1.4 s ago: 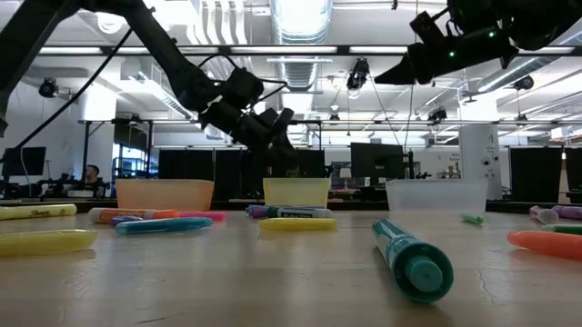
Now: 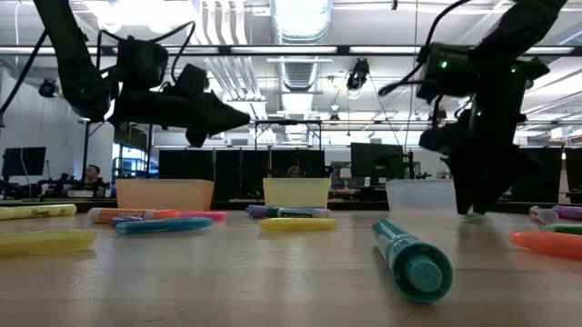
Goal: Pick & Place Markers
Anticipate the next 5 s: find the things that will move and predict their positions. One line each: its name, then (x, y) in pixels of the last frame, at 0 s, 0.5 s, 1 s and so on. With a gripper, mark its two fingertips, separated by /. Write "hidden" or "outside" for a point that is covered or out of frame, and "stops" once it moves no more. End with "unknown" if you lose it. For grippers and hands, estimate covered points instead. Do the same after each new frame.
green pen: (473, 219) (452, 217) (430, 216) (422, 215) (422, 215) (418, 210) (418, 189) (426, 159) hidden hidden hidden
robot's left gripper: (245, 121)/(246, 118) (248, 113)/(249, 111) (246, 127)/(247, 126) (239, 150)/(240, 149) (239, 150)/(239, 149) (239, 150)/(239, 149) (238, 151)/(239, 151) (239, 148)/(240, 148) (239, 150)/(239, 149) (238, 151)/(239, 150) (237, 155)/(237, 155)
robot's right gripper: (464, 217)/(477, 219) (422, 195)/(423, 195) (402, 162)/(402, 162) (408, 184)/(411, 184) (437, 208)/(440, 209) (433, 224)/(433, 224) (430, 182)/(432, 183) (433, 165)/(436, 165) (439, 199)/(442, 198) (436, 190)/(442, 189) (413, 156)/(415, 156)

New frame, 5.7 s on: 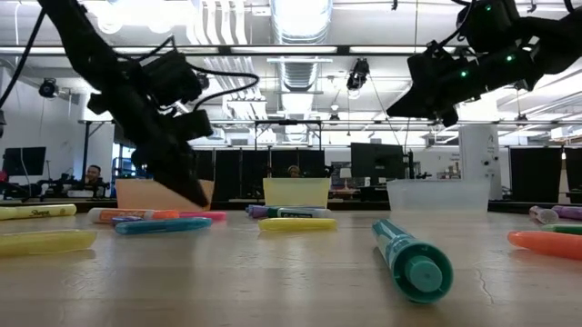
orange marker: (134, 215) (119, 217) (104, 219) (87, 220) (65, 221) (43, 221) (51, 213) (107, 189) (169, 158) (174, 172) hidden
purple pen: (129, 221) (112, 222) (95, 223) (76, 225) (49, 226) (23, 227) (5, 229) stops
robot's left gripper: (202, 201)/(200, 202) (174, 206)/(165, 209) (157, 208)/(145, 208) (123, 209)/(106, 208) (84, 206)/(58, 204) (62, 218)/(33, 218) (67, 225)/(43, 227) (172, 156)/(168, 159) (188, 150)/(191, 151) (191, 163)/(194, 166) (187, 162)/(190, 165)

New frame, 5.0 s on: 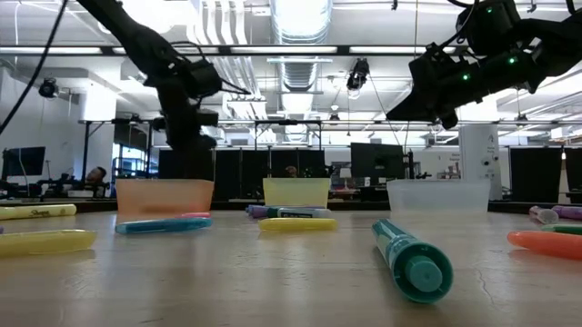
purple pen: (1, 231) (1, 231) (1, 231) (1, 231) (1, 231) (64, 188) (144, 145) (224, 101) (256, 84) (256, 84) (271, 84)
robot's left gripper: (187, 162)/(190, 165) (197, 143)/(197, 143) (107, 187)/(100, 188) (12, 200)/outside outside (64, 185)/(60, 186) (243, 85)/(243, 84) (255, 91)/(255, 90) (254, 90)/(254, 88) (254, 91)/(254, 90) (252, 96)/(252, 93)
robot's right gripper: (386, 119)/(386, 119) (386, 119)/(386, 119) (386, 119)/(386, 119) (385, 118)/(386, 118) (385, 118)/(386, 118) (389, 126)/(390, 127) (363, 129)/(363, 130) (288, 79)/(290, 89) (259, 61)/(262, 73) (245, 58)/(248, 66) (250, 58)/(251, 61)

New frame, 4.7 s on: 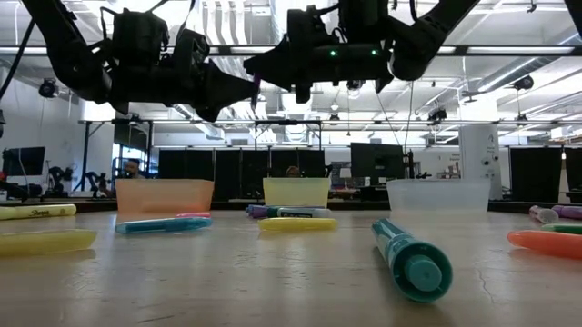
purple pen: (256, 84) (281, 84) (387, 137) (417, 170) hidden hidden hidden hidden hidden hidden hidden
purple marker: (284, 212) (284, 212) (284, 212) (284, 212) (284, 212) (284, 212) (289, 197) (295, 182) (299, 171) (299, 164) (300, 157)
robot's left gripper: (254, 91)/(254, 90) (245, 95)/(245, 91) (240, 104)/(240, 101) (239, 106)/(239, 104) (239, 106)/(239, 104) (235, 104)/(235, 102) (235, 105)/(235, 103) (235, 106)/(234, 104) (232, 112)/(234, 110) (232, 114)/(233, 113) (231, 116)/(233, 115)
robot's right gripper: (244, 65)/(245, 68) (273, 65)/(274, 67) (378, 142)/(380, 141) (408, 176)/(411, 175) (389, 170)/(391, 170) (324, 162)/(327, 163) (308, 203)/(311, 201) (313, 216)/(314, 215) (320, 147)/(323, 147) (319, 155)/(324, 155) (306, 162)/(311, 163)

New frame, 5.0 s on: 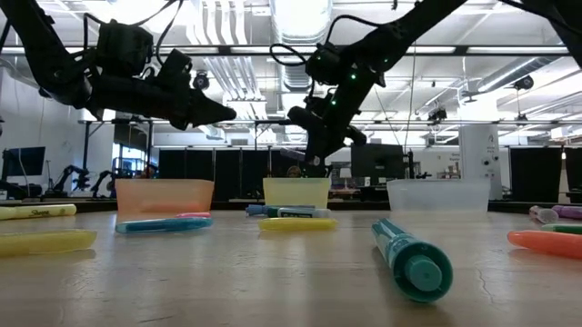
green pen: (566, 230) (566, 230) (566, 230) (566, 230) (566, 230) (566, 230) (566, 230) (566, 230) (566, 230) (461, 178) (419, 153)
robot's left gripper: (231, 116)/(233, 115) (231, 117)/(233, 116) (231, 118)/(232, 117) (231, 120)/(232, 119) (230, 123)/(231, 122) stops
robot's right gripper: (306, 162)/(311, 163) (298, 180)/(305, 181) (293, 167)/(300, 168) (303, 139)/(303, 139) (351, 128)/(351, 128) (490, 135)/(490, 135) outside outside outside (442, 177)/(443, 177) (415, 154)/(418, 153)

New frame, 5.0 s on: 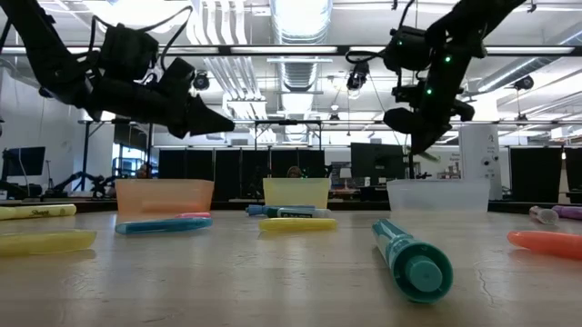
green pen: (419, 153) (413, 171) hidden hidden hidden hidden hidden hidden hidden hidden hidden
yellow Sharpie highlighter: (36, 212) (36, 212) (36, 212) (36, 212) (36, 212) (36, 212) (34, 212) (31, 212) (27, 212) (22, 212) (18, 212)
robot's left gripper: (230, 127)/(231, 125) (231, 127)/(233, 125) (234, 130)/(235, 130) (229, 129)/(229, 129) (109, 153)/(109, 154) (93, 175)/(97, 177) (76, 189)/(80, 192) (61, 202)/(64, 205) (55, 209)/(56, 213) (50, 183)/(51, 186) (25, 179)/(26, 182)
robot's right gripper: (415, 154)/(418, 153) (405, 173)/(407, 173) (407, 192)/(413, 191) (396, 169)/(398, 169) (381, 133)/(381, 133) (382, 136)/(382, 136) (382, 138)/(383, 138) (387, 143)/(387, 143) stops

